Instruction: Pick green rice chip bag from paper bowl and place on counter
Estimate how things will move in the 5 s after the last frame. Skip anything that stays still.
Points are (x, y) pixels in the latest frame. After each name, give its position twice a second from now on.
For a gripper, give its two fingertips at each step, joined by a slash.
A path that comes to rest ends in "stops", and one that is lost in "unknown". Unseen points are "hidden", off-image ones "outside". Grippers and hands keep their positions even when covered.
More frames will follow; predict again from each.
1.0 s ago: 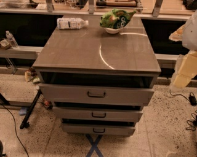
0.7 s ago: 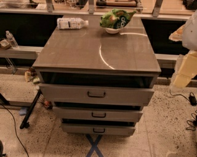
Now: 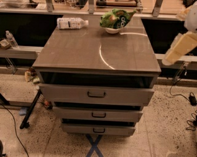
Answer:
green rice chip bag: (116, 19) (116, 19) (116, 19) (116, 19) (116, 19) (116, 19) (116, 19) (116, 19) (115, 18) (113, 19) (112, 15)
robot gripper with yellow fingers: (165, 63)/(164, 58) (154, 41)/(153, 38) (138, 29)/(136, 26) (132, 29)/(131, 26) (127, 29)/(126, 26) (120, 28)/(119, 24) (113, 27)/(112, 22) (109, 25)/(108, 19) (112, 21)/(111, 15) (115, 17)/(115, 15) (115, 12)/(115, 10)

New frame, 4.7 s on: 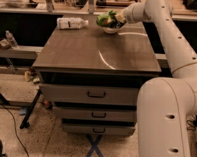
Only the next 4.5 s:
green rice chip bag: (113, 19) (111, 13) (113, 9) (119, 8) (124, 15) (124, 22) (116, 31) (114, 38) (111, 45) (109, 50)
robot gripper with yellow fingers: (116, 17)/(115, 15) (115, 9)/(115, 8) (118, 4)/(118, 3) (125, 3)/(124, 2) (130, 9)/(129, 8) (130, 17)/(129, 15) (123, 26)/(123, 24) (121, 29)/(121, 26) (120, 32)/(119, 29) (119, 34)/(118, 30)

